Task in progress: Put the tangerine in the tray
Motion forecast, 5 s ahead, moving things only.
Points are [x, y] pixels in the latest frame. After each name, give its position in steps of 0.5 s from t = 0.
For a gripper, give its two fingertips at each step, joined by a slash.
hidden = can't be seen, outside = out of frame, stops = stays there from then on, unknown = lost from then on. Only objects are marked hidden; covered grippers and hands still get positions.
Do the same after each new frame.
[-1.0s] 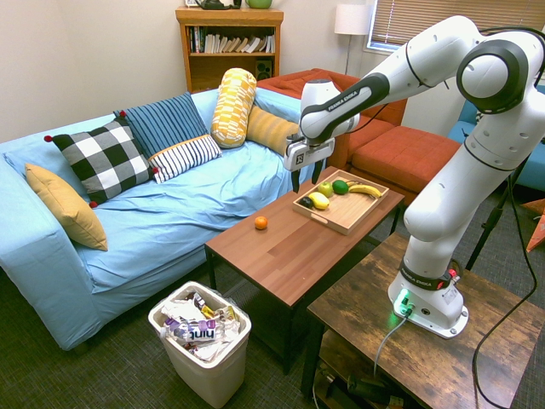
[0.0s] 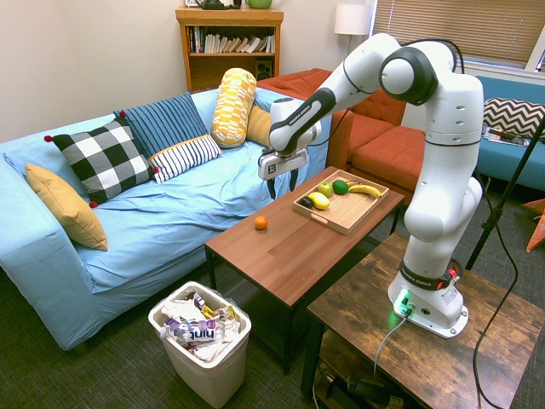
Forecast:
orange tangerine: [261, 223] [261, 223] [261, 223] [261, 223] [261, 223] [262, 221] [278, 196] [308, 171] [340, 174] [346, 192] [349, 204]
robot gripper: [274, 199]/[291, 190] [263, 213]/[280, 205] [256, 222]/[273, 213] [253, 227]/[269, 218] [255, 227]/[270, 218] [257, 225]/[268, 218] [274, 200]/[283, 194] [303, 174]/[313, 168] [335, 177]/[345, 171] [340, 196]/[351, 190] [344, 207]/[354, 201]

